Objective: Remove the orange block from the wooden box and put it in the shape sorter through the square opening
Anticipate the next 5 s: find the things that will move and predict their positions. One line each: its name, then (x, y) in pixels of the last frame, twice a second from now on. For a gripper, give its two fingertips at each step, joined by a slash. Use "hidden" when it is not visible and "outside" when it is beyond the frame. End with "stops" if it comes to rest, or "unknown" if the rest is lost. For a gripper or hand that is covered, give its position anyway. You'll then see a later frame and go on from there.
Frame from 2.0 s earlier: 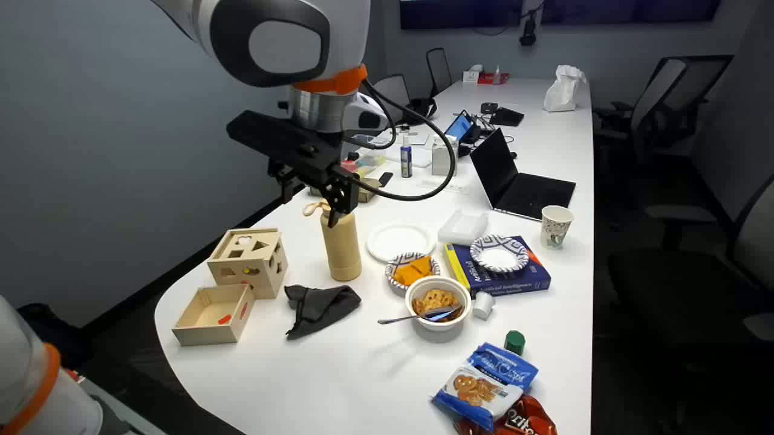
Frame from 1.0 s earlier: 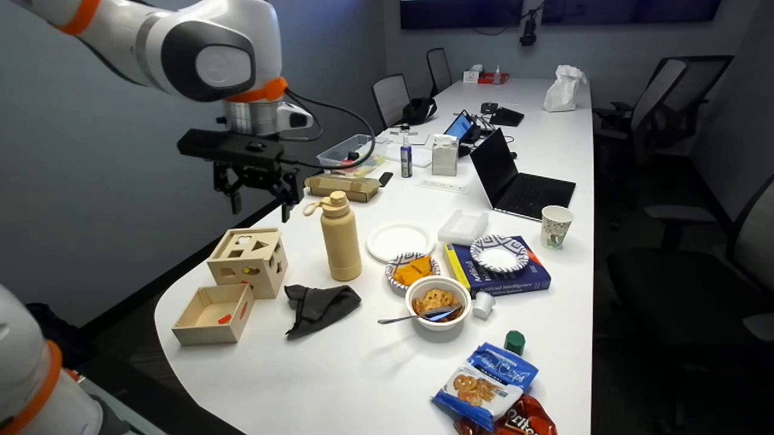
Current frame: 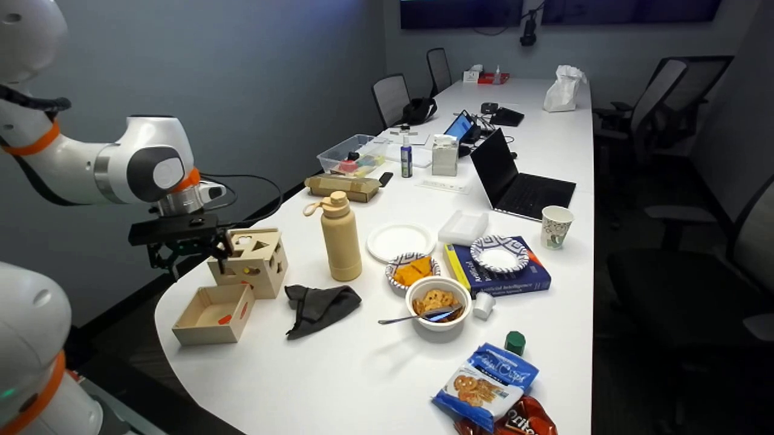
orange block: (225, 321) (225, 321) (225, 321) (228, 321) (229, 321) (231, 321) (233, 320) (235, 320) (237, 320) stops
gripper: (222, 272)/(179, 280) (225, 294)/(183, 302) (232, 305)/(191, 311) (238, 311)/(198, 316) (239, 311)/(199, 320) (242, 310)/(203, 324) (241, 308)/(204, 326) (242, 305)/(208, 327) (243, 305)/(212, 328) (242, 306)/(215, 330) (245, 305)/(221, 329)

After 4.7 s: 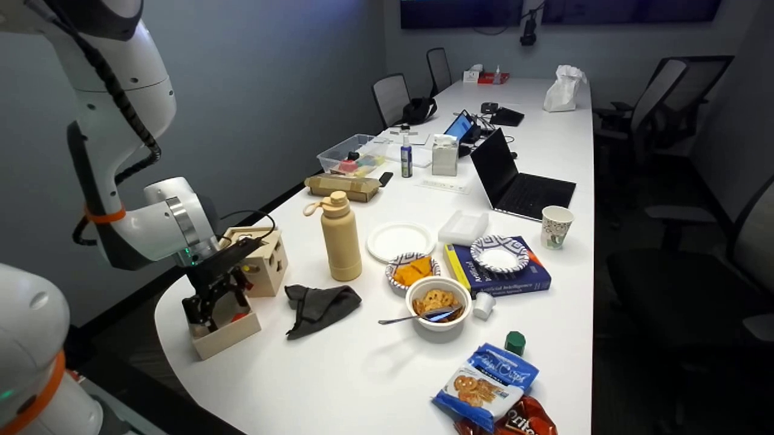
orange block: (239, 319) (243, 317) (246, 316) (247, 315) (249, 314) (252, 313) (253, 312) (254, 312) (252, 313) (251, 315) (247, 318)
gripper: (243, 306)/(217, 330) (246, 304)/(223, 328) (247, 304)/(227, 328) (250, 310)/(234, 330) (249, 311)/(245, 317) (251, 310)/(236, 329) (248, 310)/(226, 338) stops

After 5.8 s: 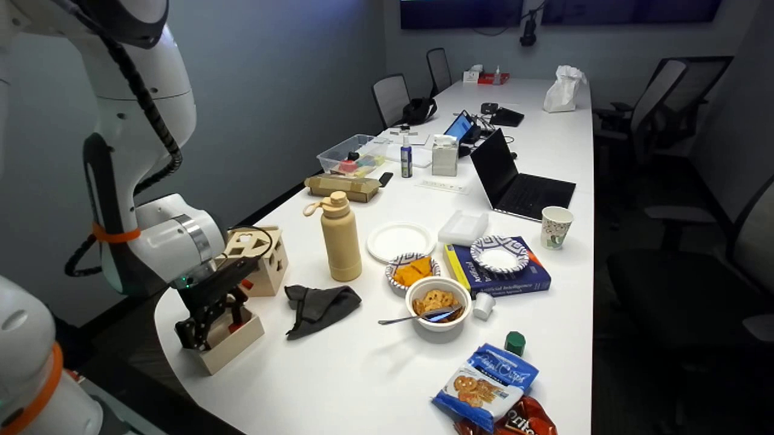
gripper: (240, 325)/(212, 353) (237, 328)/(207, 354) (237, 318)/(209, 345) (235, 311)/(204, 338) (207, 305)/(164, 322) (205, 301)/(159, 307) (223, 305)/(184, 300) (227, 306)/(191, 298) (233, 306)/(201, 296) (233, 317)/(206, 304) (235, 320)/(211, 305)

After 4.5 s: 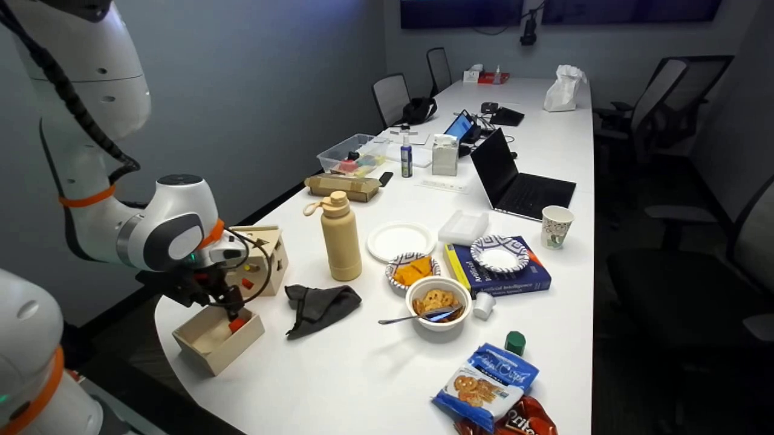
gripper: (233, 318)/(206, 305) (236, 320)/(211, 304) (238, 319)/(216, 302) (231, 321)/(211, 301) (213, 322)/(199, 298) (188, 322)/(175, 297) (206, 318)/(191, 296) (220, 319)/(201, 298) (213, 325)/(192, 305) stops

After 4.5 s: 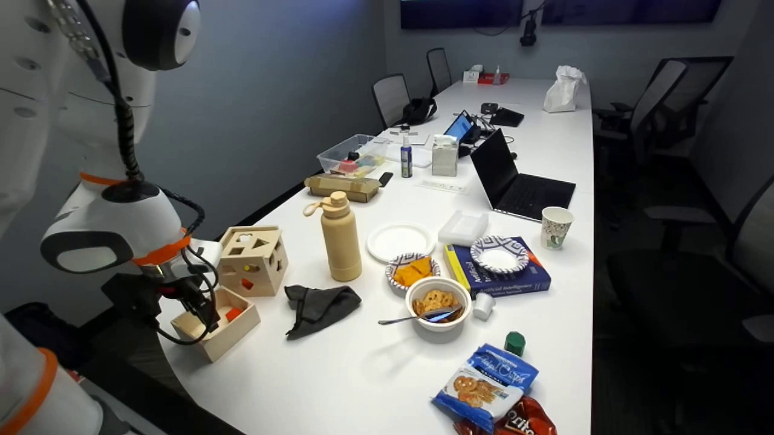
orange block: (233, 315) (233, 315) (233, 315) (233, 315) (233, 315) (233, 315) (233, 315) (232, 313) (209, 298) (187, 283) (183, 266)
gripper: (214, 328)/(192, 309) (214, 322)/(191, 306) (225, 317)/(203, 302) (230, 316)/(208, 302) (235, 317)/(213, 303) (237, 321)/(219, 309) (241, 318)/(229, 310) (242, 317)/(235, 312) (220, 317)/(212, 312) (186, 296)/(177, 294) (193, 261)/(180, 262)

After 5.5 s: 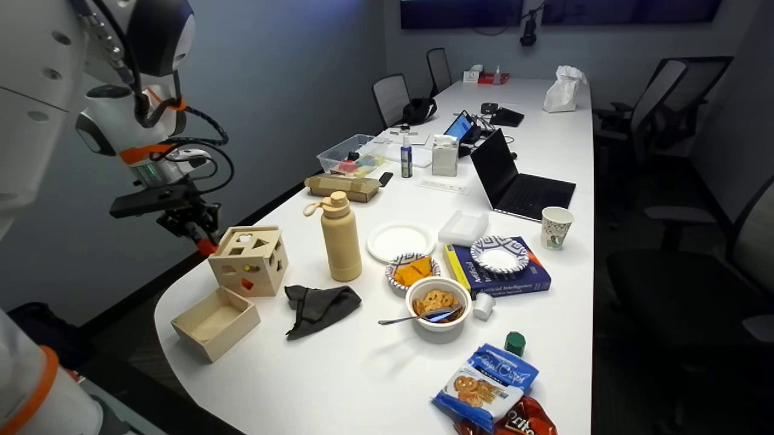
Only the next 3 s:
orange block: (207, 248) (220, 242) (221, 243) (227, 245) (231, 246) stops
gripper: (218, 243)/(206, 246) (230, 239)/(219, 241) (230, 241)/(219, 243) (236, 244)/(225, 245) (241, 244)/(230, 245) (243, 248)/(232, 249) (244, 249)/(231, 250)

